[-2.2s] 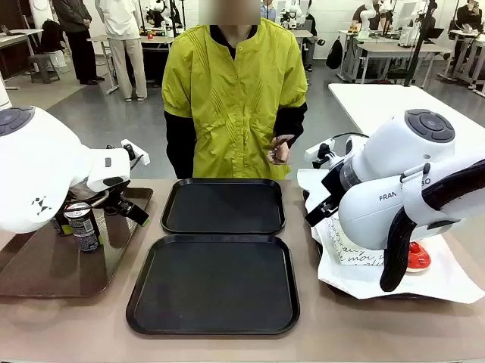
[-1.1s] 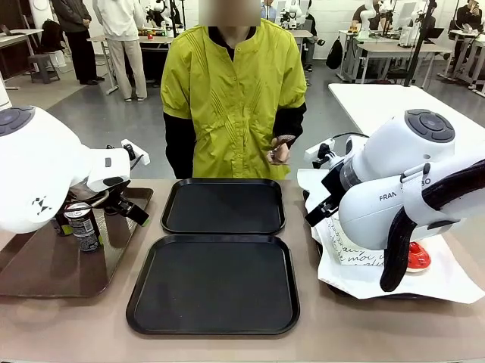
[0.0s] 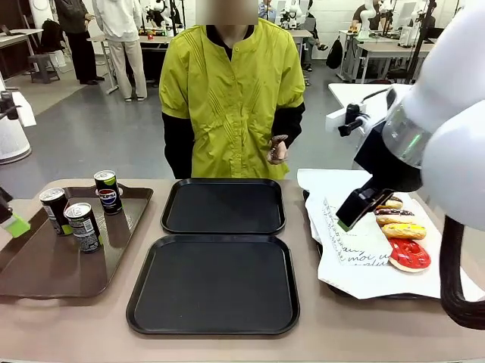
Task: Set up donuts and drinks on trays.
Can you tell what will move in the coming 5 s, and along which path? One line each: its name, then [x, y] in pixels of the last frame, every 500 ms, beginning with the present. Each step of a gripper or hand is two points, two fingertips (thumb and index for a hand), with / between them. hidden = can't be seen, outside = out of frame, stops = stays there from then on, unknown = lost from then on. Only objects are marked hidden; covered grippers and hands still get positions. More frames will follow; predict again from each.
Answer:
chocolate glazed donut: [384, 203] [384, 203] [384, 203] [384, 203] [384, 203] [384, 203] [384, 203] [382, 189] [382, 162] [378, 129] [335, 115]
white paper box with script: [346, 209] [346, 209] [346, 209] [346, 209] [346, 209] [346, 209] [346, 209] [346, 209] [346, 209] [342, 203] [310, 177]
metal tongs: [277, 149] [276, 149] [276, 149] [280, 147] [333, 153] [385, 158] [418, 168] [411, 163] [399, 148] [384, 128] [349, 116]
hand on the left: outside outside outside outside outside outside [190, 180]/[183, 188] [232, 172]/[230, 181] [287, 179]/[291, 185] [321, 194]/[329, 192] [291, 169]/[298, 171]
hand on the right: [271, 142]/[269, 156] [271, 142]/[269, 156] [271, 142]/[269, 156] [276, 144]/[274, 157] [331, 148]/[333, 161] [386, 152]/[393, 166] [421, 162]/[428, 175] [414, 153]/[424, 163] [398, 137]/[410, 145] [379, 121]/[390, 131] [355, 111]/[361, 125]
robot's left gripper: [22, 234]/[8, 207] [25, 233]/[9, 207] outside outside outside outside outside outside outside [10, 151]/outside [80, 188]/[41, 193]
robot's right gripper: [377, 203]/[343, 226] [377, 205]/[343, 227] [398, 196]/[381, 181] [434, 215]/[444, 178] [474, 228]/outside [483, 227]/outside stops

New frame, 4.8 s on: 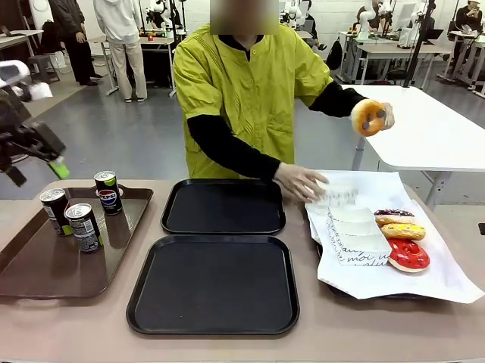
black Pepsi can: [84, 228] [84, 228] [84, 228] [84, 228] [84, 228] [84, 228] [83, 228] [82, 229] [77, 222] [67, 204] [57, 186]
chocolate glazed donut: [368, 117] [290, 119] [239, 149] [238, 166] [250, 190] [259, 209] stops
white paper box with script: [336, 194] [274, 160] [239, 165] [237, 178] [248, 199] [257, 217] stops
metal tongs: [375, 118] [313, 118] [278, 132] [281, 127] [305, 117] [323, 109] [314, 115] [305, 120] [319, 131] [367, 151] [416, 171]
hand on the left: [318, 187]/[328, 182] [256, 150]/[259, 160] [221, 149]/[222, 160] [220, 160]/[219, 171] [230, 182]/[224, 196] [238, 199]/[227, 217] outside outside outside outside [189, 181]/[181, 188]
hand on the right: [375, 113]/[383, 126] [325, 111]/[328, 127] [289, 120]/[288, 136] [292, 117]/[295, 133] [304, 114]/[308, 127] [311, 112]/[317, 123] [303, 117]/[308, 127] [294, 122]/[299, 131] [310, 131]/[317, 141] [364, 146]/[374, 159] [418, 161]/[430, 176]
robot's left gripper: [61, 177]/[22, 185] [89, 199]/[51, 200] [89, 198]/[51, 200] [89, 202]/[50, 199] [94, 216]/[56, 215] [100, 221]/[62, 220] [99, 228]/[70, 228] [90, 227]/[81, 227] [95, 227]/[71, 227] [86, 192]/[60, 191] [72, 178]/[45, 177]

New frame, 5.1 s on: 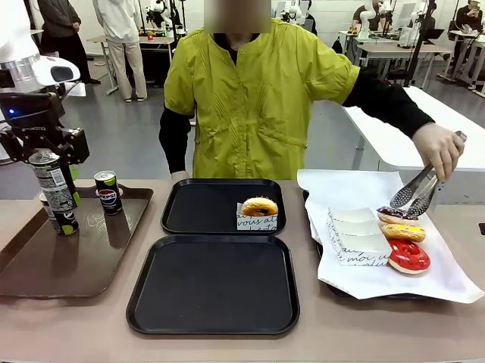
black Pepsi can: [55, 182] [98, 183] [141, 183] [155, 187] [78, 189] [49, 190] [53, 191] [107, 190] [87, 190] [30, 191] [28, 194]
dark purple sprinkled donut: [397, 216] [393, 207] [389, 197] [384, 182] [378, 161] [328, 144] [247, 131] [239, 154] [247, 213] [261, 282] [258, 293]
white paper box with script: [352, 222] [352, 222] [352, 222] [351, 221] [346, 214] [307, 189] [248, 154] [240, 171] [248, 228] [261, 296] [259, 301]
metal tongs: [426, 175] [420, 172] [414, 168] [406, 160] [399, 143] [355, 129] [286, 118] [286, 114] [305, 106] [329, 98] [324, 101]
hand on the left: [189, 181]/[181, 188] [233, 179]/[230, 188] [278, 177]/[279, 188] [319, 185]/[322, 195] [324, 196]/[329, 207] [289, 176]/[294, 188] [229, 136]/[233, 148] [222, 152]/[223, 164] [229, 205]/[229, 222] [241, 267]/[238, 291] [229, 240]/[218, 265]
hand on the right: [429, 164]/[442, 180] [423, 160]/[435, 173] [416, 157]/[429, 165] [408, 148]/[421, 155] [401, 133]/[415, 139] [361, 118]/[369, 127] [299, 104]/[297, 119] [299, 103]/[301, 118] [308, 103]/[315, 113] [321, 103]/[330, 109] [314, 107]/[324, 112]
robot's left gripper: [74, 180]/[47, 179] [83, 182]/[57, 181] [144, 181]/[122, 175] [179, 190]/[160, 184] [74, 188]/[51, 181] [75, 191]/[52, 184] [76, 191]/[53, 184] [123, 195]/[102, 187] [155, 199]/[135, 192] [47, 192]/[23, 182] [48, 195]/[24, 185]

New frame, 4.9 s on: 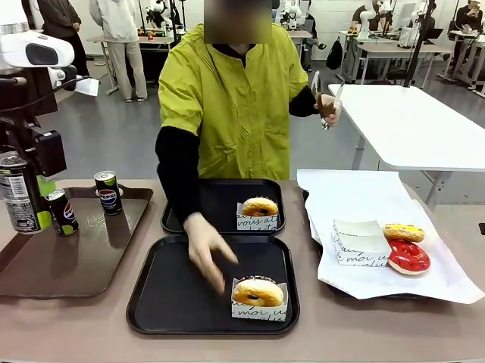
black Pepsi can: [23, 194] [48, 191] [100, 188] [151, 185] [177, 190] [186, 194] stops
yellow glazed donut: [402, 234] [402, 234] [402, 234] [402, 234] [402, 234] [402, 234] [402, 234] [399, 218] [395, 203] [386, 178] [367, 141]
metal tongs: [327, 101] [311, 104] [312, 108] [312, 111] [339, 147] [405, 170] [439, 185] [430, 180] [421, 174] [403, 163] [369, 145]
hand on the left: [236, 262]/[223, 291] [199, 155]/[201, 161] outside outside outside outside outside outside outside outside outside
hand on the right: [318, 106]/[327, 110] [301, 110]/[308, 119] [302, 114]/[310, 123] [303, 118]/[311, 126] [340, 144]/[349, 157] [411, 157]/[427, 166] [440, 175]/[449, 190] [432, 168]/[444, 179] [425, 161]/[438, 169] [405, 153]/[417, 159] [365, 144]/[375, 150]
robot's left gripper: [48, 195]/[24, 185] [80, 193]/[58, 184] [171, 184]/[151, 179] [185, 183]/[167, 180] [190, 190]/[172, 186] [198, 194]/[181, 190] [199, 198]/[179, 192] [200, 189]/[174, 180] [189, 162]/[158, 154] [151, 180]/[117, 174] [152, 181]/[118, 174]

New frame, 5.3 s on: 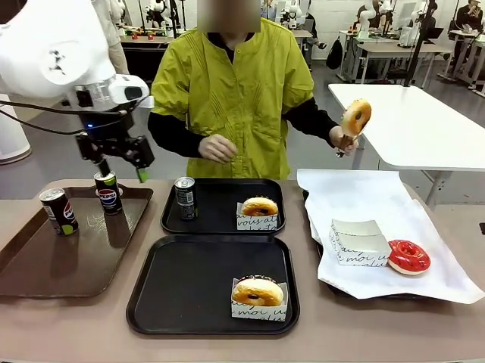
yellow glazed donut: [356, 118] [358, 109] [359, 108] [353, 104] [287, 109] [238, 133] [228, 147] [237, 161] [257, 180] stops
white paper box with script: [358, 235] [358, 235] [353, 228] [336, 202] [267, 159] [233, 157] [228, 160] [236, 171] [256, 189] stops
metal tongs: [349, 134] [351, 127] [352, 126] [348, 124] [303, 123] [272, 130] [268, 131] [288, 119] [324, 102] [321, 111] [318, 119]
hand on the left: [233, 147]/[236, 154] [312, 190]/[317, 197] [332, 203]/[341, 205] [323, 189]/[332, 190] [250, 146]/[254, 155] [215, 143]/[218, 151] [211, 146]/[213, 154] [220, 158]/[222, 167] [239, 179]/[243, 188] outside outside
hand on the right: [342, 138]/[350, 144] [343, 131]/[351, 136] [344, 131]/[352, 135] [341, 129]/[349, 133] [307, 123]/[312, 133] [284, 122]/[282, 135] [281, 120]/[277, 133] [293, 115]/[293, 127] [312, 108]/[318, 117] [308, 115]/[315, 124] [304, 122]/[312, 130]
robot's left gripper: [145, 181]/[110, 176] [62, 161]/[22, 168] [43, 163]/[1, 166] [61, 181]/[23, 181] [63, 181]/[24, 181] [68, 182]/[32, 182] [70, 196]/[35, 196] [71, 204]/[37, 204] [74, 210]/[40, 209] [63, 217]/[54, 217] [62, 217]/[53, 217]

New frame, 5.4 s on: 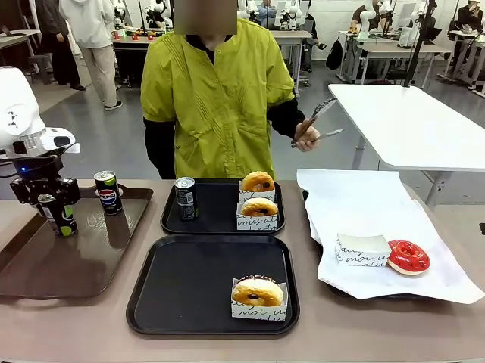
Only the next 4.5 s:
black Pepsi can: [58, 214] [35, 179] [25, 165] [34, 168] [85, 184] [128, 209] [70, 215] [6, 207] [12, 206] [17, 206]
red glazed donut: [408, 257] [408, 257] [408, 257] [408, 256] [408, 251] [399, 188] [376, 136] [348, 123] [286, 123] [230, 131]
white paper box with script: [364, 250] [364, 250] [364, 250] [363, 250] [360, 251] [360, 251] [360, 251] [333, 217] [273, 163] [232, 150]
metal tongs: [316, 126] [339, 154] [371, 190] [403, 221] [408, 217] [394, 166] [376, 125] [356, 116] [310, 116] [271, 119]
hand on the left: outside outside outside [191, 172]/[185, 180] [213, 141]/[214, 152] [269, 208]/[273, 221] [335, 234]/[342, 244] [316, 205]/[323, 219] [252, 153]/[261, 164] [211, 138]/[217, 149]
hand on the right: [300, 127]/[309, 135] [327, 148]/[337, 159] [359, 180]/[371, 187] [389, 211]/[403, 212] [391, 207]/[405, 208] [382, 160]/[396, 162] [362, 123]/[375, 123] [350, 114]/[358, 119] [320, 112]/[318, 125] [285, 113]/[277, 123]
robot's left gripper: [68, 217]/[46, 216] [48, 190]/[24, 188] [34, 167]/[7, 164] [37, 168]/[11, 166] [100, 190]/[76, 185] [158, 217]/[137, 209] [73, 222]/[55, 211] [16, 202]/outside [4, 207]/outside [41, 207]/[23, 195]

